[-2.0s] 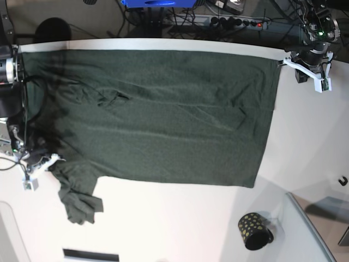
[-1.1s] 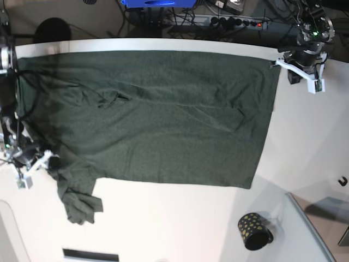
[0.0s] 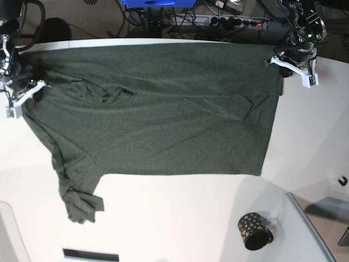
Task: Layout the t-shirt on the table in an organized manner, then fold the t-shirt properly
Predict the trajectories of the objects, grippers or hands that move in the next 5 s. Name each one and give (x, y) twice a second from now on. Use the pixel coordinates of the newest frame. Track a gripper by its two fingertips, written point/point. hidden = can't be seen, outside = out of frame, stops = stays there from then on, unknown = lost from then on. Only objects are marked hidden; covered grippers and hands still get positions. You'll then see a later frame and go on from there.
robot's left gripper: (284, 73)/(284, 73) (294, 90)/(294, 90) (298, 95)/(298, 95) (305, 89)/(305, 89) (305, 88)/(305, 88) (305, 88)/(305, 88) (305, 88)/(305, 88) (305, 88)/(305, 88) (305, 86)/(304, 86) (305, 86)/(305, 86) (301, 81)/(301, 81)
robot's right gripper: (43, 99)/(42, 99) (44, 106)/(43, 106) (45, 162)/(33, 158) (63, 167)/(51, 165) (62, 166)/(61, 166) (58, 172)/(58, 172) (55, 153)/(55, 153) (63, 172)/(52, 174) (84, 181)/(73, 185) (79, 181)/(68, 184) (71, 175)/(70, 175)

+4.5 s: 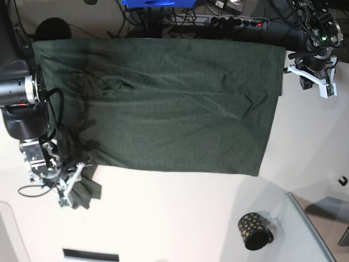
dark green t-shirt: (149, 105) (149, 105) (149, 105) (149, 104) (151, 103) (154, 101) (155, 100) stops
robot's left gripper: (305, 86)/(305, 86) (301, 81)/(301, 81) (301, 82)/(301, 82) (302, 83)/(302, 83) (323, 83)/(323, 83) (329, 77)/(329, 77) (329, 78)/(329, 78) (329, 77)/(329, 77) (331, 71)/(331, 71) (331, 69)/(331, 69) (331, 68)/(331, 68)
robot's right gripper: (79, 181)/(68, 184) (71, 175)/(70, 175) (79, 184)/(79, 185) (118, 172)/(118, 172) (186, 159)/(185, 160) (234, 127)/(234, 128) (234, 73)/(233, 73) (233, 69)/(233, 70) (252, 80)/(252, 80) (242, 75)/(242, 76) (241, 63)/(240, 64)

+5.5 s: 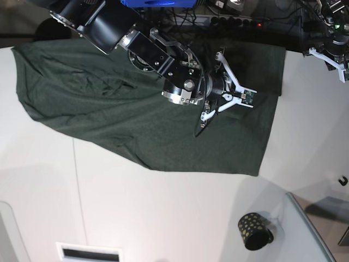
robot's left gripper: (331, 67)/(331, 67) (331, 67)/(330, 67) (324, 68)/(324, 68) (258, 89)/(258, 89) (256, 83)/(249, 82) (281, 90)/(274, 89) (280, 79)/(273, 78) (280, 80)/(273, 79) (280, 75)/(273, 75) stops
robot's right gripper: (238, 86)/(238, 87) (252, 93)/(249, 105) (216, 95)/(208, 111) (103, 123)/(100, 125) (62, 148)/(61, 148) (59, 129)/(44, 131) (58, 131)/(47, 125) (68, 127)/(60, 119) (70, 131)/(62, 123) (61, 125)/(54, 116) (62, 135)/(58, 130)

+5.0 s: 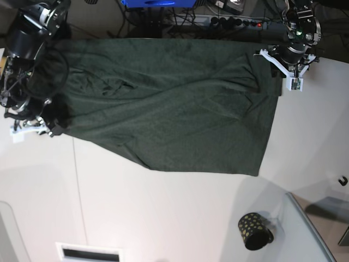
robot's left gripper: (281, 75)/(274, 75) (281, 76)/(274, 75) (296, 75)/(289, 75) (300, 77)/(293, 77) (300, 77)/(293, 77) (300, 76)/(293, 76) (300, 77)/(293, 77) (300, 77)/(293, 77) (300, 77)/(294, 77) (300, 78)/(294, 78) (303, 105)/(296, 105)
robot's right gripper: (62, 135)/(58, 130) (56, 152)/(55, 152) (61, 163)/(51, 165) (75, 112)/(65, 120) (74, 112)/(60, 124) (74, 119)/(60, 130) (72, 120)/(59, 131) (72, 125)/(59, 136) (80, 129)/(72, 137) (74, 132)/(74, 133) (67, 139)/(67, 140)

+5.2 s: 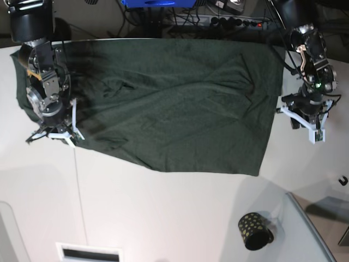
dark green t-shirt: (156, 101) (156, 101) (156, 100) (155, 97) (154, 96) (153, 95) (153, 94) (153, 95) (154, 99) (154, 104) (153, 104)
robot's left gripper: (301, 125)/(293, 127) (278, 140)/(257, 141) (263, 138)/(263, 138) (274, 136)/(273, 136) (272, 116)/(272, 116) (286, 138)/(266, 138) (280, 140)/(263, 142) (268, 142)/(267, 143) (268, 168)/(267, 168) (263, 173)/(262, 173) (263, 170)/(263, 170)
robot's right gripper: (68, 139)/(68, 140) (68, 136)/(67, 136) (68, 135)/(68, 135) (68, 134)/(68, 134) (68, 134)/(68, 134) (68, 134)/(68, 135) (68, 134)/(68, 134) (68, 134)/(68, 134) (67, 145)/(67, 146) (57, 161)/(57, 162) (56, 155)/(55, 155)

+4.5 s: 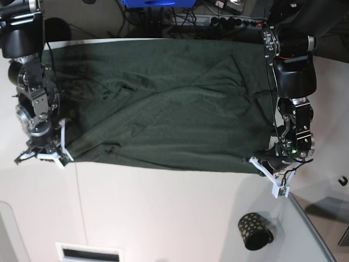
robot's left gripper: (263, 173)/(262, 173) (263, 171)/(263, 171) (263, 170)/(262, 170) (263, 170)/(262, 170) stops
robot's right gripper: (58, 160)/(57, 160) (56, 154)/(55, 154) (69, 146)/(55, 157) (70, 169)/(61, 170) (71, 165)/(56, 160) (80, 158)/(66, 152) (76, 157)/(62, 150) (78, 157)/(64, 150) (85, 156)/(72, 149) (75, 159)/(73, 158) (76, 164)/(69, 161)

